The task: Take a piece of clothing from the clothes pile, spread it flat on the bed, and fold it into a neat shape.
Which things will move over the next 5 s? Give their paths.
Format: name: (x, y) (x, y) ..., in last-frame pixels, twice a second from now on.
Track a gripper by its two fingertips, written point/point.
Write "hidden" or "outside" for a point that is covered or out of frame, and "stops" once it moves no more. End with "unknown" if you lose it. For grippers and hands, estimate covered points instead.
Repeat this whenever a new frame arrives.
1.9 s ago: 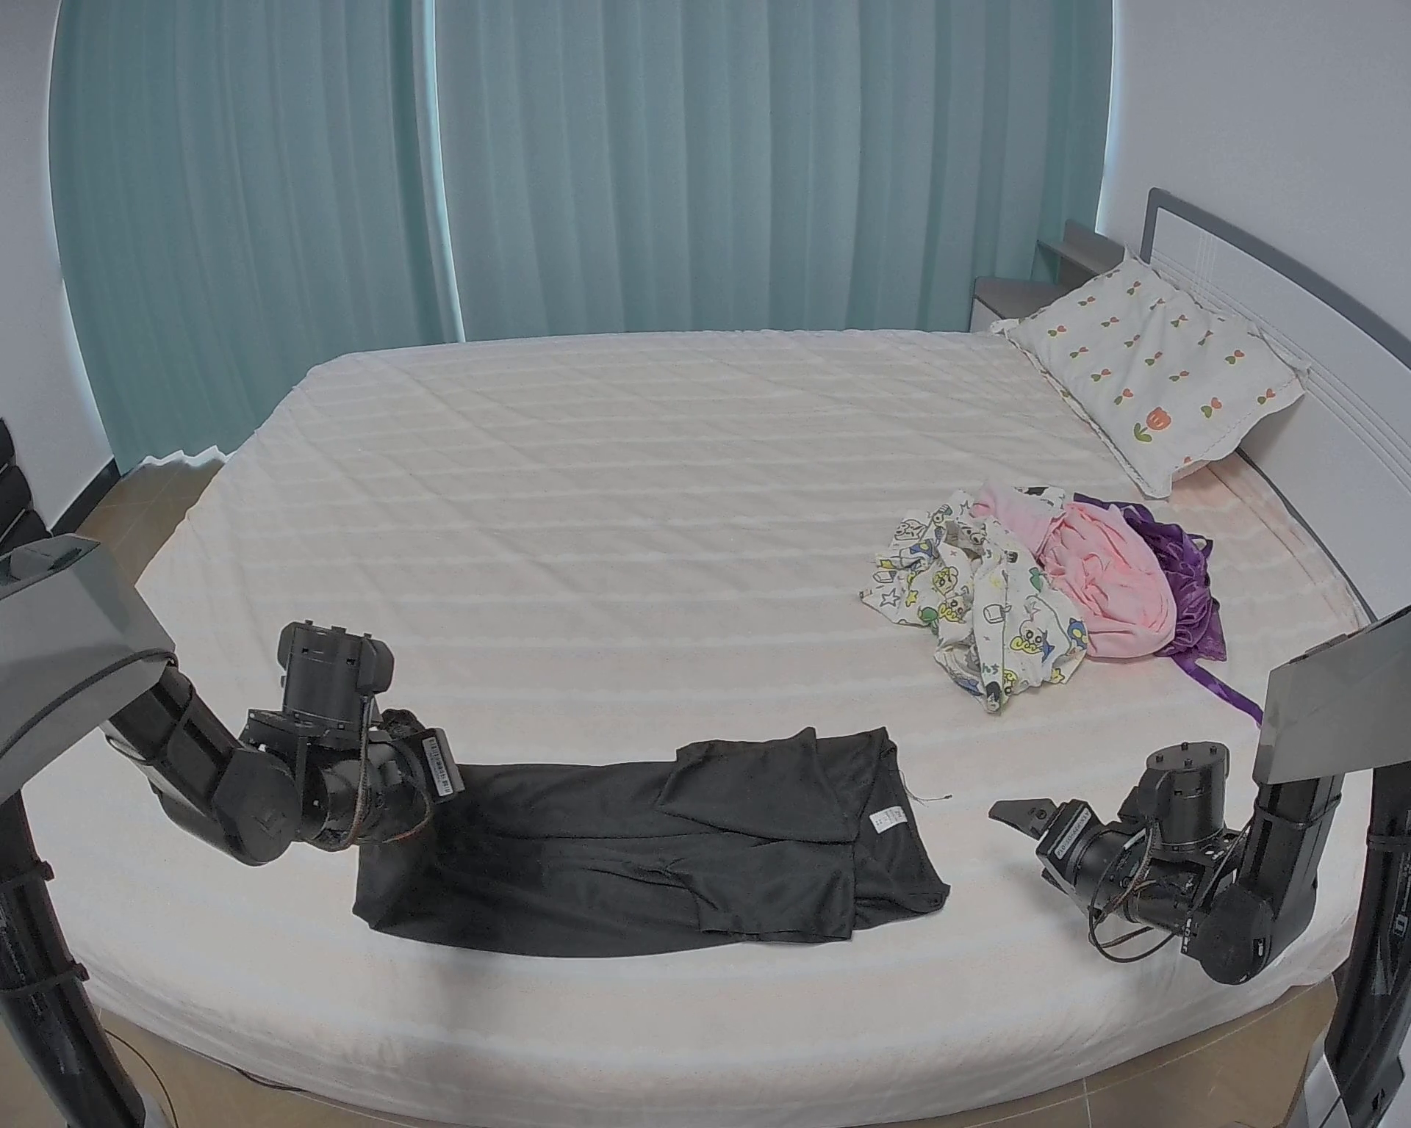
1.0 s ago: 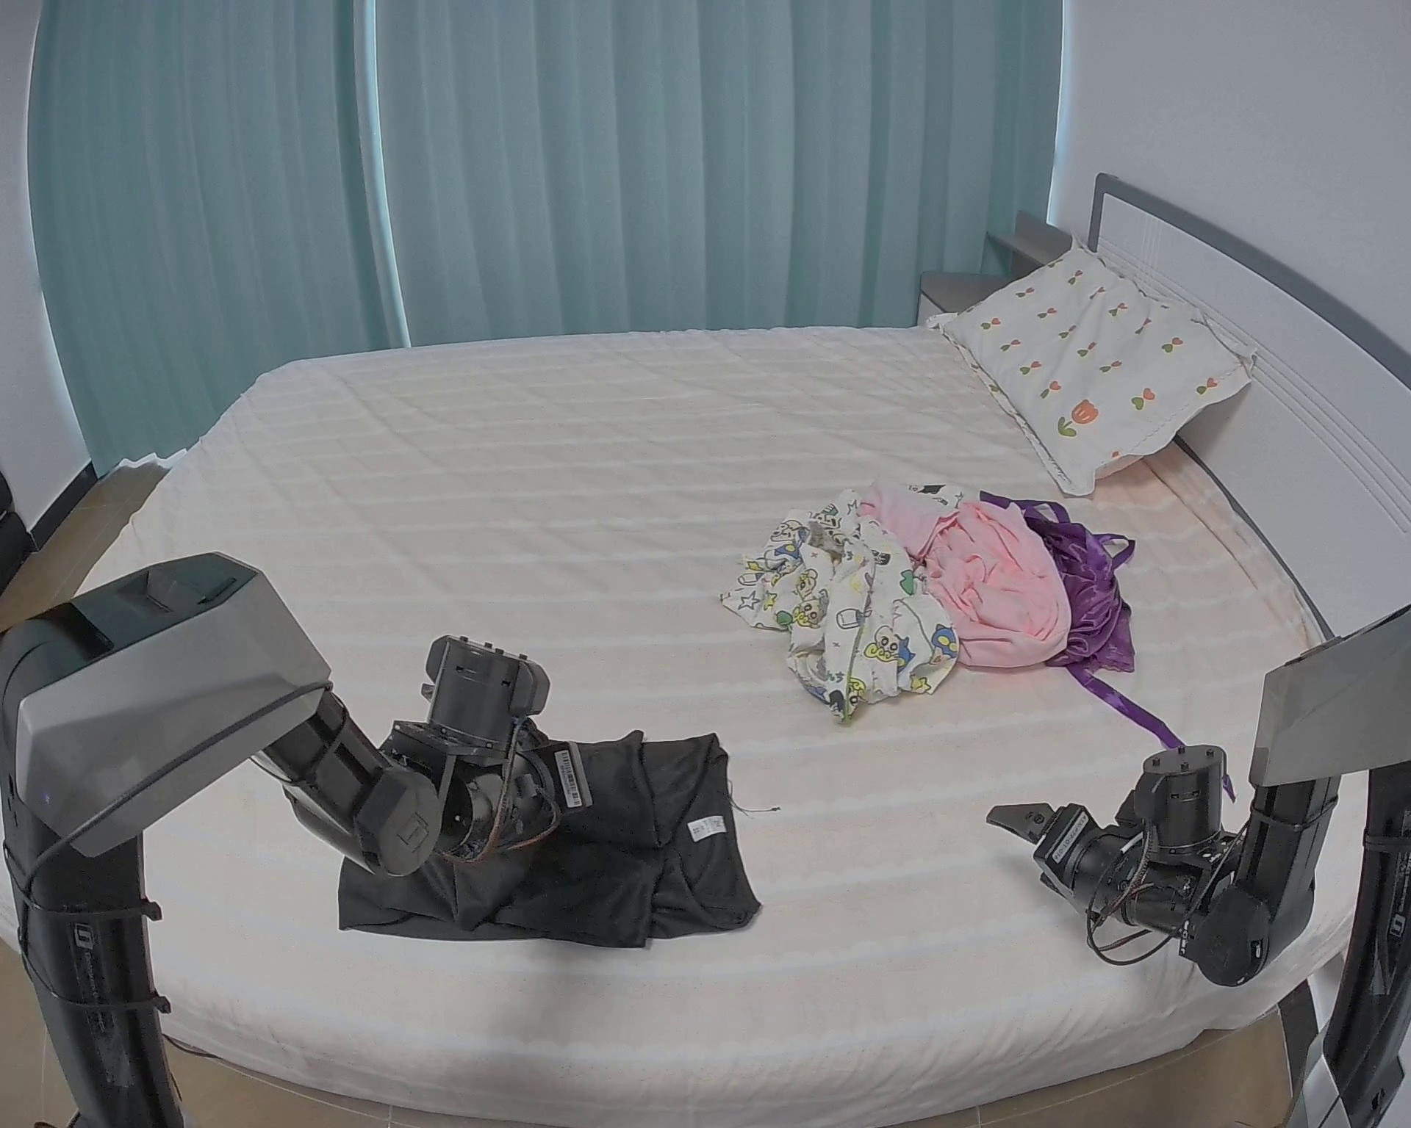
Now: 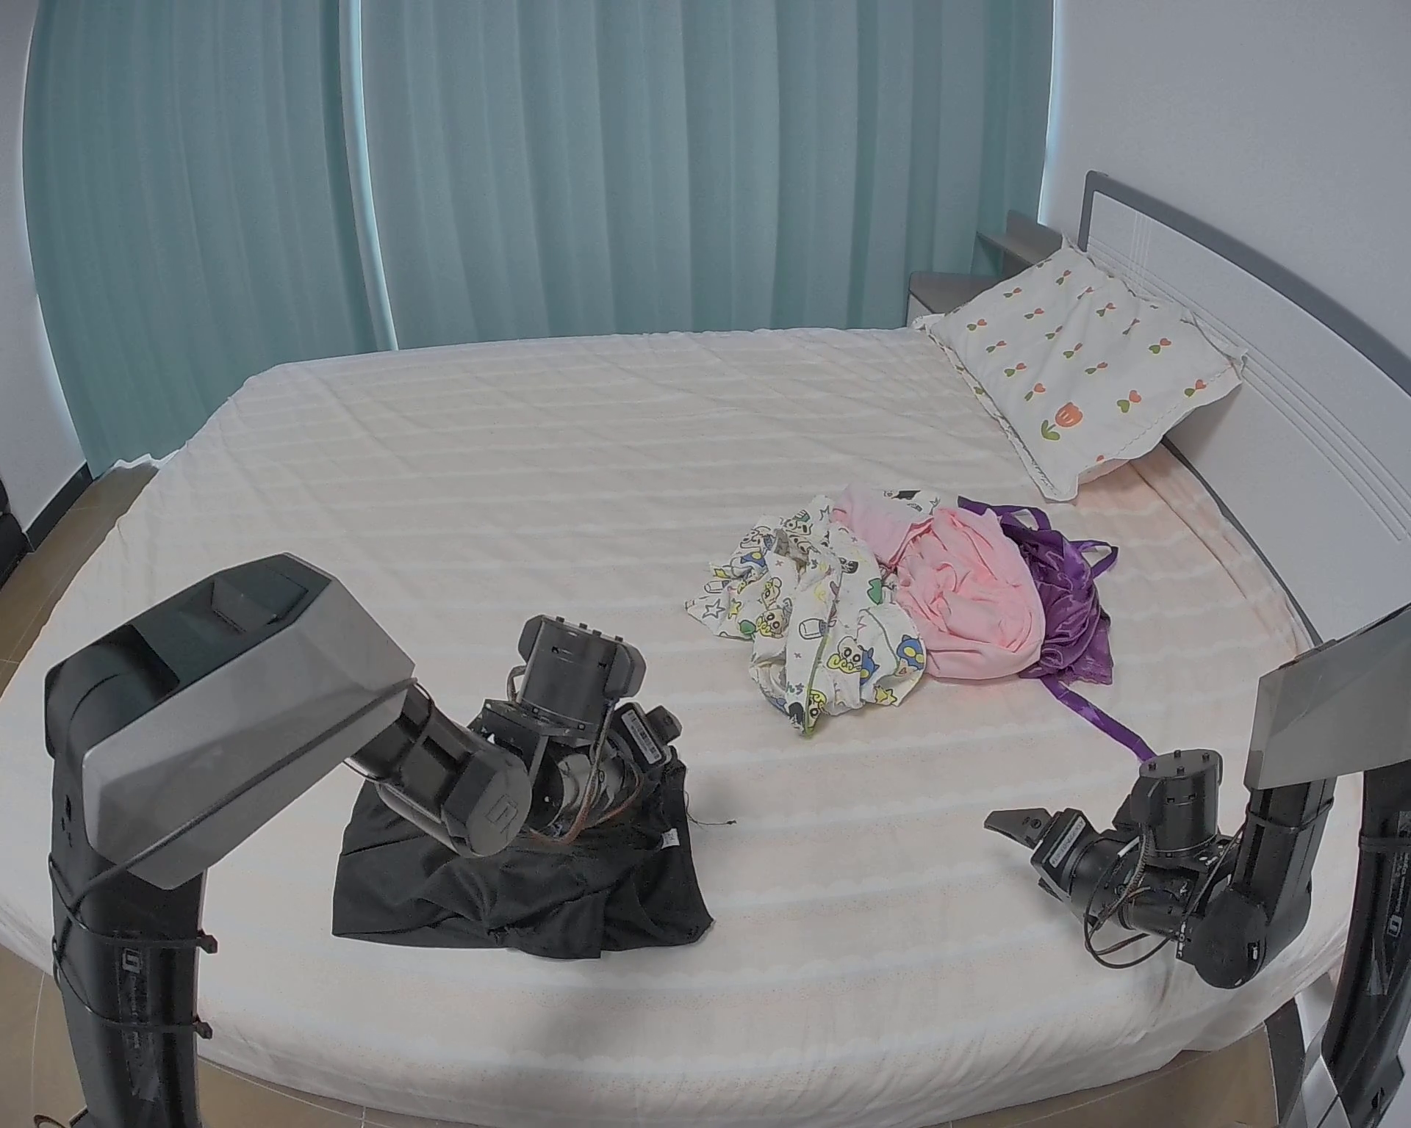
black shirt: (525, 855) (525, 850) (525, 827) (561, 814) (650, 817) (727, 825) (772, 833) stops
robot's left gripper: (582, 783)/(671, 727) (523, 855)/(609, 790) (487, 884)/(560, 806) (456, 866)/(518, 783) (438, 867)/(493, 781) (426, 871)/(477, 785) stops
robot's right gripper: (992, 818)/(1043, 877) (992, 817)/(1042, 876) (988, 829)/(1039, 885) (979, 827)/(1033, 881) (913, 824)/(987, 862) (822, 796)/(914, 814) (805, 793)/(899, 796) (849, 798)/(855, 798) (917, 813)/(923, 813) (931, 843)/(1001, 848) (927, 790)/(1007, 803)

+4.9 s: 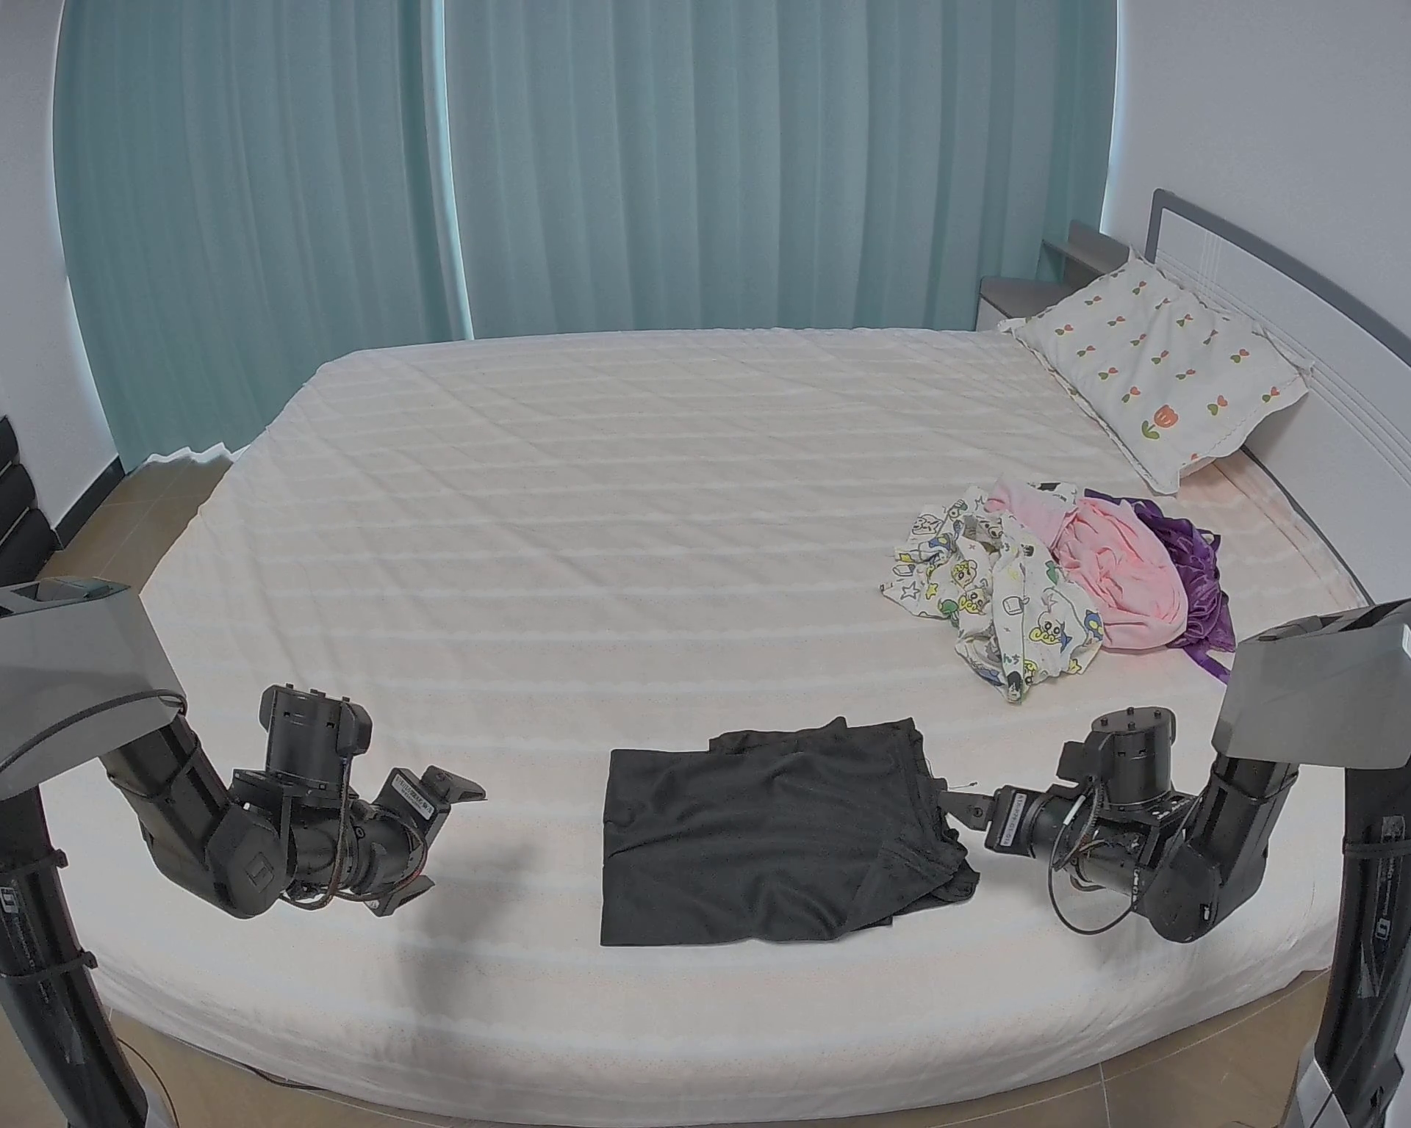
robot's right gripper: (945, 795)/(1023, 809) (877, 815)/(968, 813) (929, 881)/(1022, 860) (959, 833)/(1047, 828) (876, 721)/(949, 755) (879, 743)/(893, 750) (916, 711)/(920, 714) (897, 698)/(958, 739) (921, 805)/(987, 840) (908, 864)/(973, 888) (967, 895)/(971, 896)

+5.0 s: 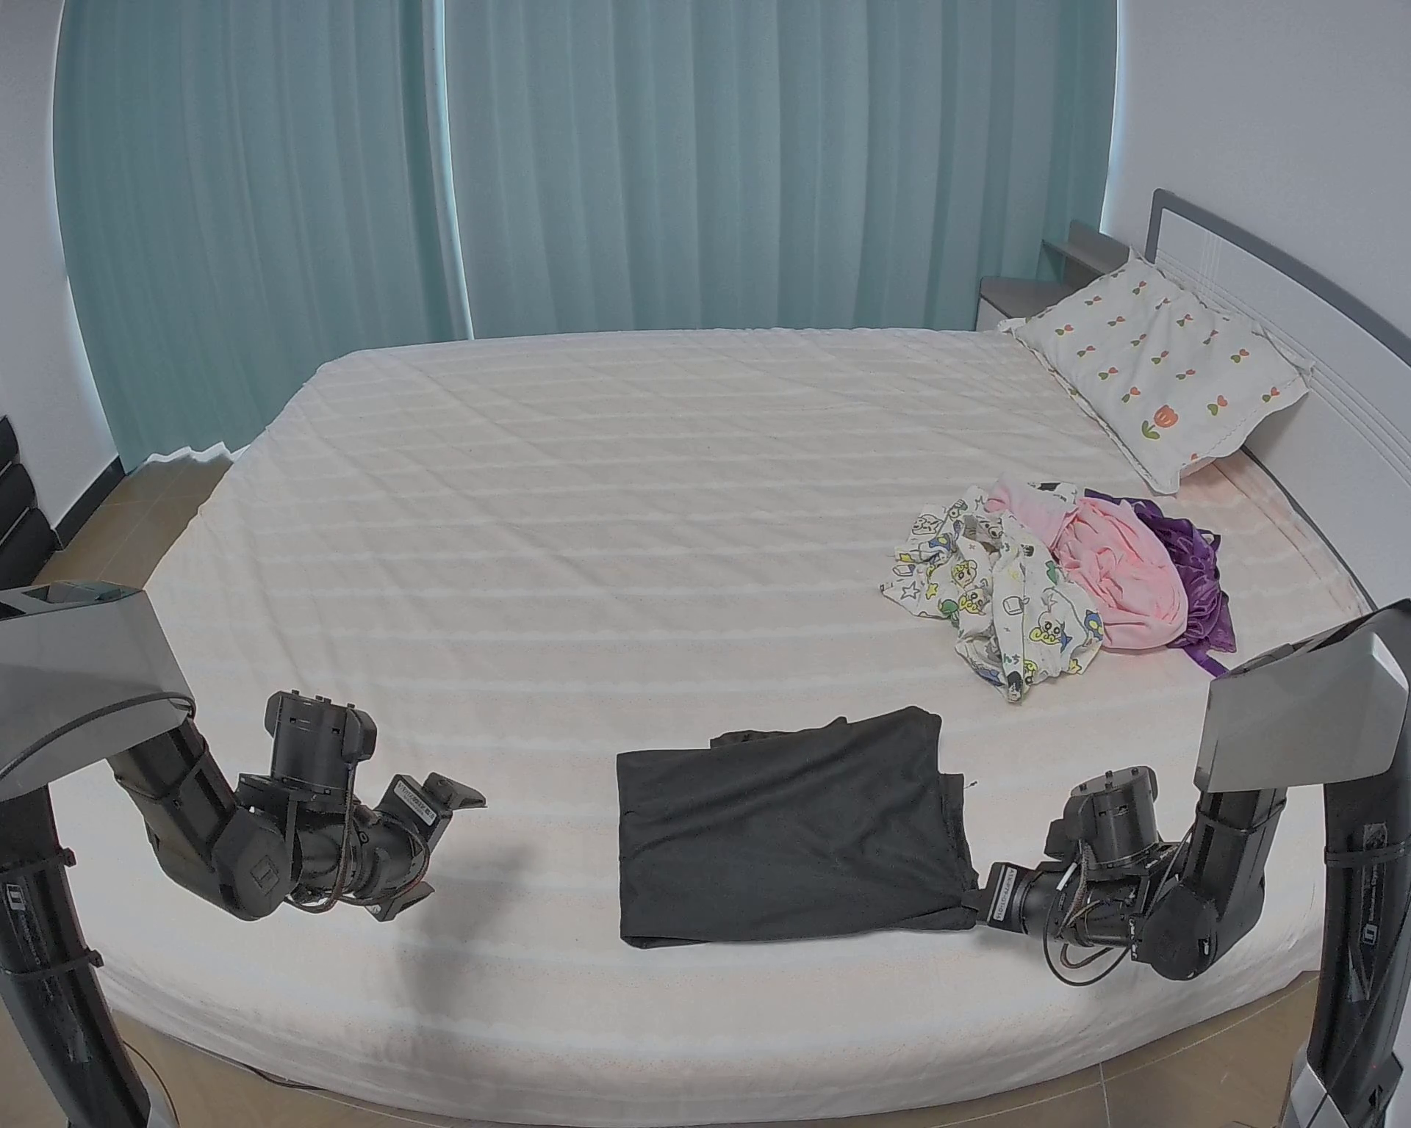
black shirt: (794, 835) (796, 837) (798, 839) (801, 858) (805, 877) (807, 889) (798, 891) (751, 893) (714, 898) stops
robot's left gripper: (430, 886)/(481, 801) (430, 886)/(480, 802) (428, 884)/(478, 799) (428, 883)/(477, 798) (428, 882)/(478, 796) (428, 882)/(478, 797) (435, 871)/(484, 786) (454, 878)/(505, 792) (482, 839)/(555, 774) (509, 836)/(589, 791) (543, 806)/(551, 801)
robot's right gripper: (967, 895)/(971, 896) (950, 887)/(1012, 902) (945, 791)/(1014, 824) (923, 748)/(989, 788) (937, 766)/(951, 775) (952, 764)/(960, 771) (950, 750)/(1009, 801) (959, 767)/(1016, 822) (924, 814)/(987, 861) (897, 863)/(967, 899) (879, 895)/(953, 924)

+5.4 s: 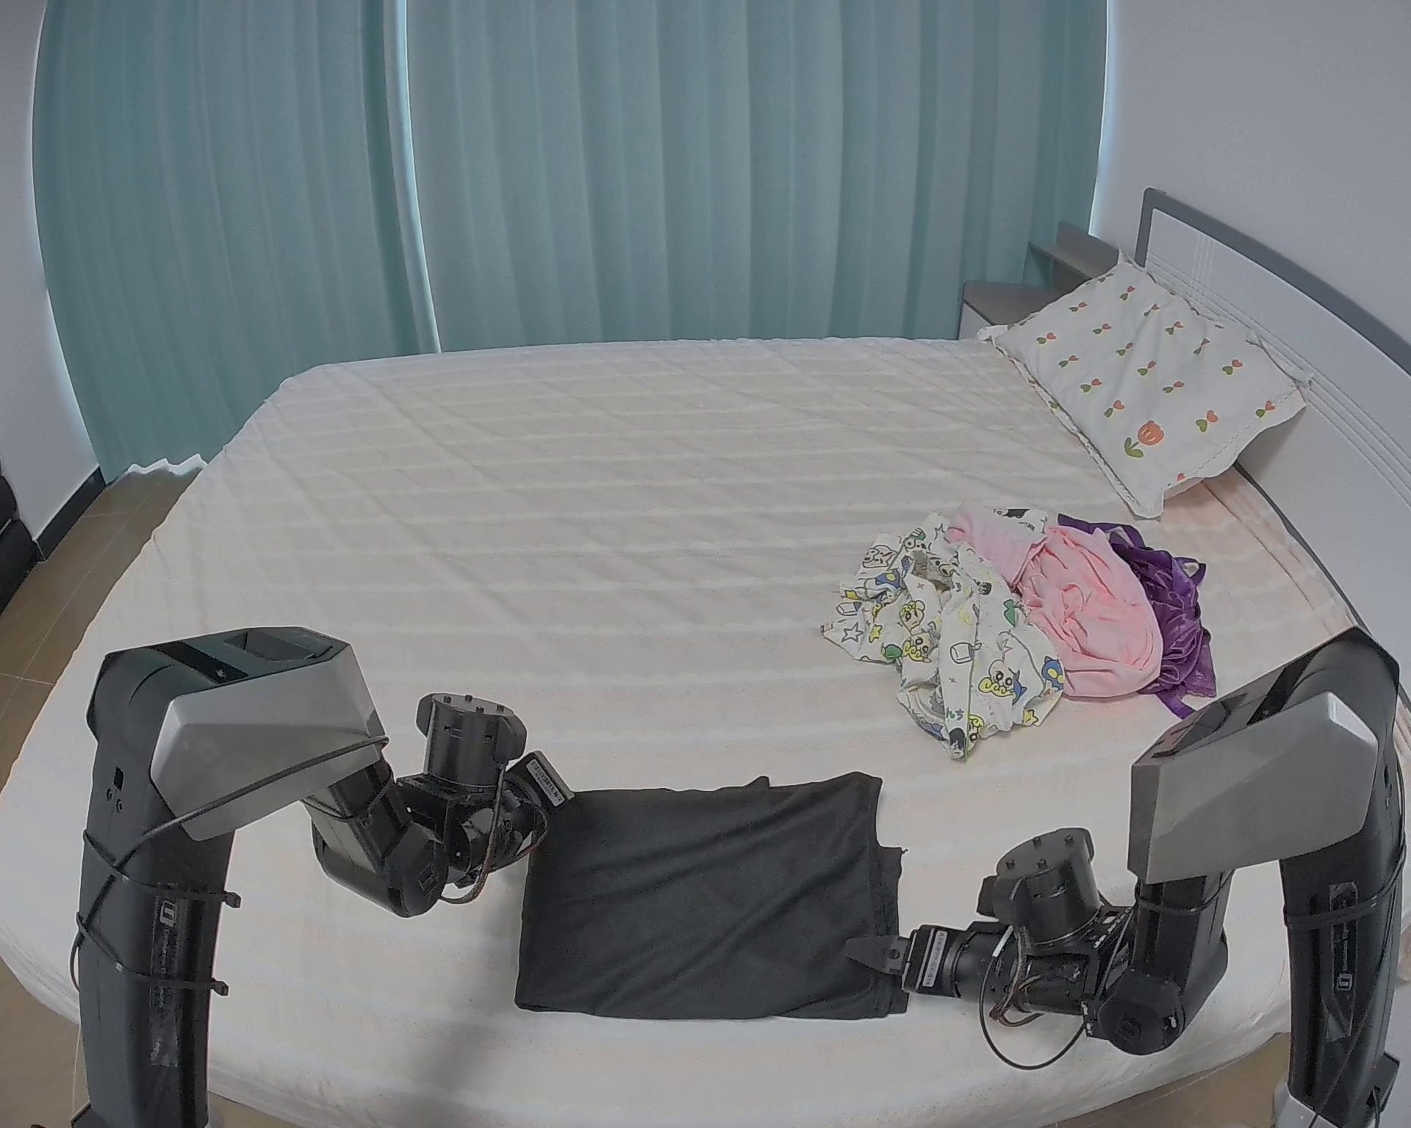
robot's left gripper: (541, 792)/(546, 788) (539, 795)/(543, 792) (538, 794)/(543, 791) (538, 796)/(543, 793) (507, 823)/(574, 773) (493, 828)/(559, 768) stops
robot's right gripper: (852, 941)/(934, 956) (838, 970)/(915, 974) (893, 986)/(898, 986) (911, 992)/(915, 991) (868, 944)/(951, 943) (860, 798)/(931, 824) (824, 758)/(886, 795) (864, 773)/(868, 775) (849, 753)/(904, 787) (846, 837)/(926, 858) (815, 870)/(899, 883)

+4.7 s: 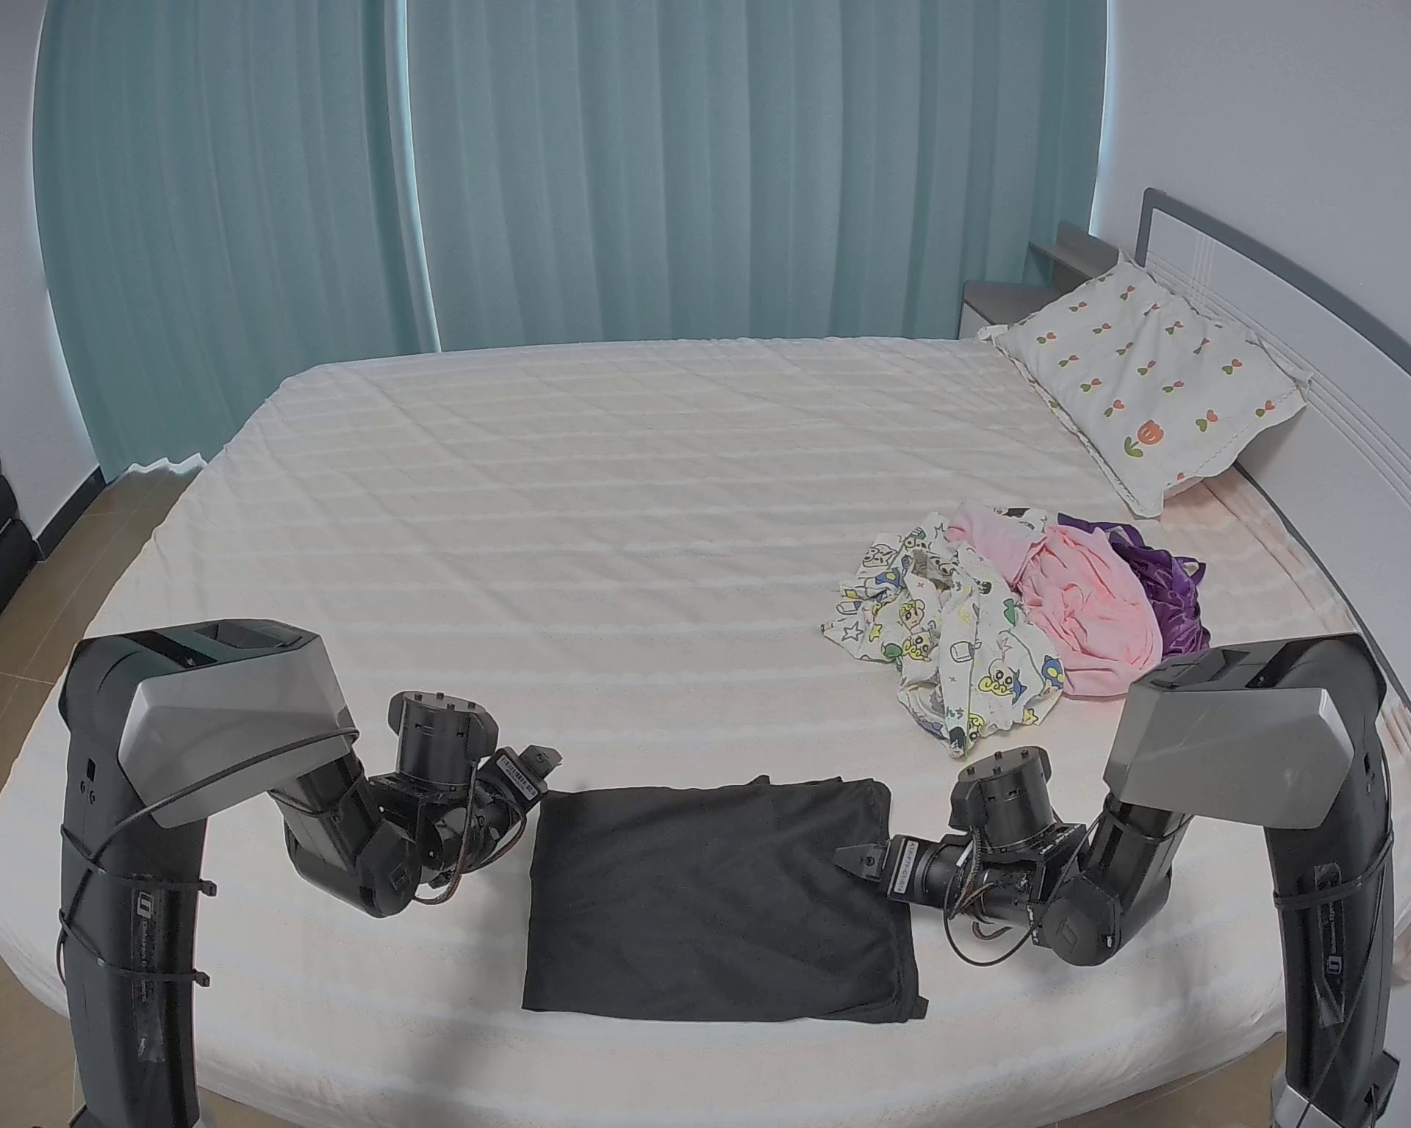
robot's right gripper: (841, 852)/(923, 871) (808, 882)/(894, 890) (803, 889)/(890, 895) (829, 899)/(835, 899) (838, 894)/(844, 895) (847, 892)/(854, 893) (866, 892)/(872, 894) (882, 893)/(889, 894) (882, 895)/(895, 897) (868, 835)/(947, 865) (870, 827)/(950, 862)

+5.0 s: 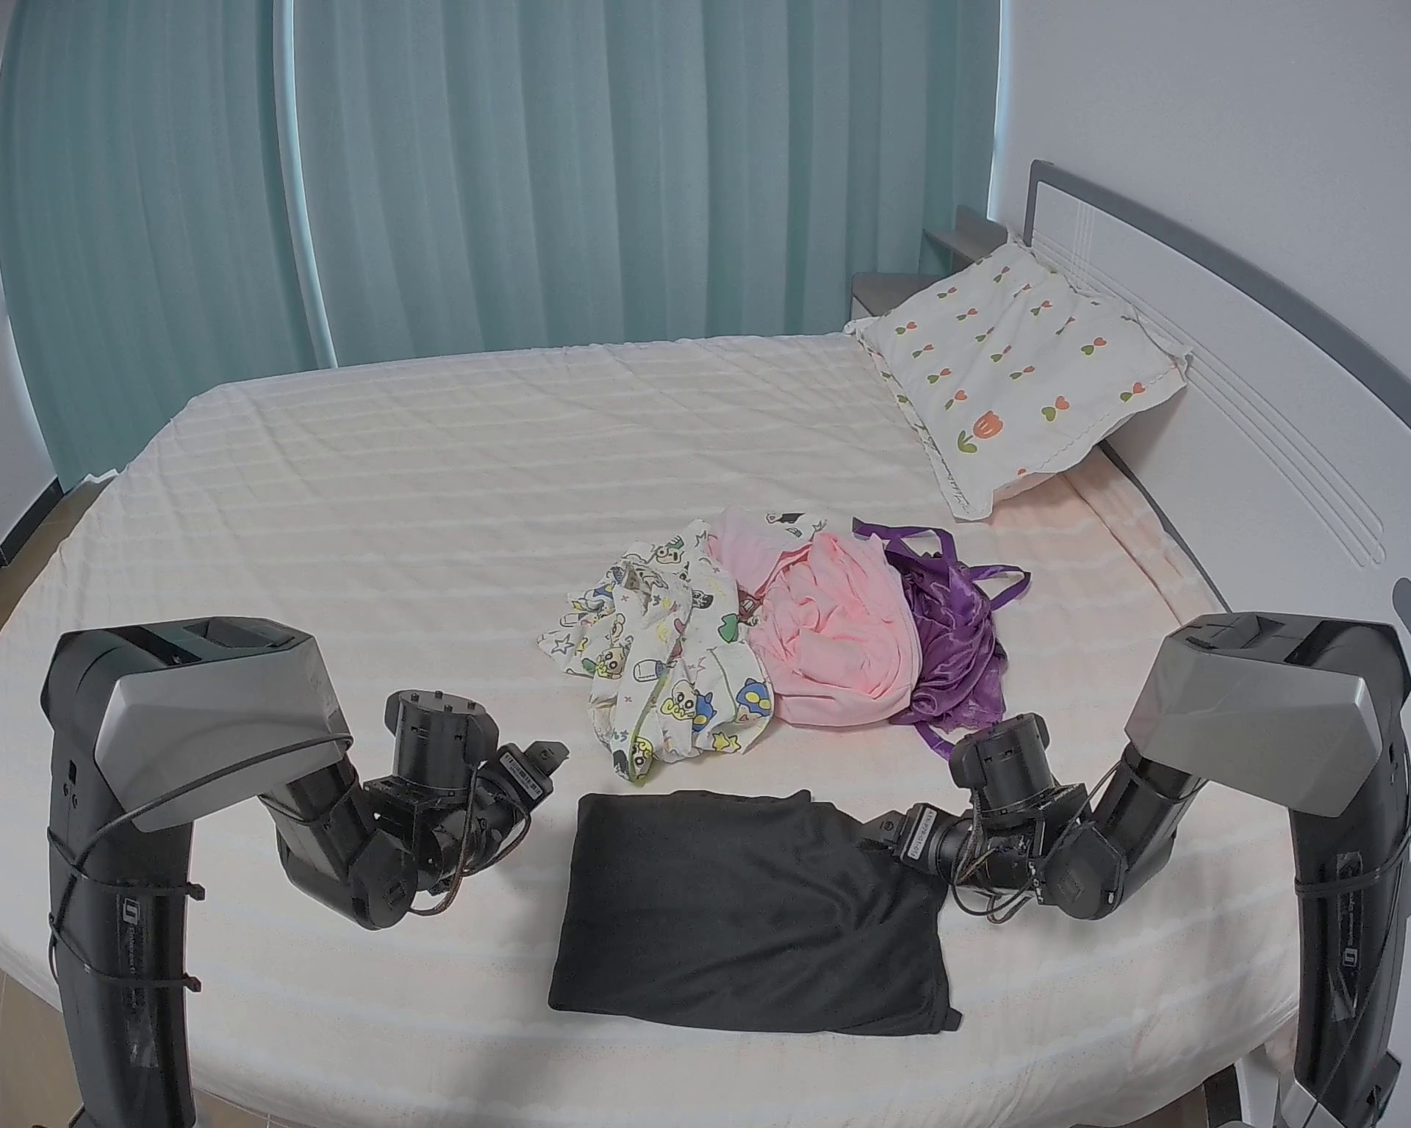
black shirt: (745, 914) (745, 914) (745, 914) (746, 914) (750, 912) (756, 908) (757, 886) (758, 864) stops
robot's left gripper: (495, 816)/(561, 752) (494, 817)/(559, 754) (493, 818)/(559, 755) (494, 818)/(559, 755) (493, 818)/(558, 755) (493, 821)/(559, 759) (495, 826)/(562, 764) (497, 827)/(564, 766) (497, 825)/(564, 764) (496, 825)/(563, 764) (479, 778)/(548, 715)
robot's right gripper: (870, 827)/(950, 862) (897, 829)/(914, 839) (907, 838)/(917, 845) (859, 829)/(915, 860) (896, 835)/(901, 837) (895, 809)/(929, 826) (894, 838)/(976, 867) (880, 882)/(964, 899) (907, 918)/(927, 920) (934, 937)/(945, 937) (920, 866)/(1004, 875)

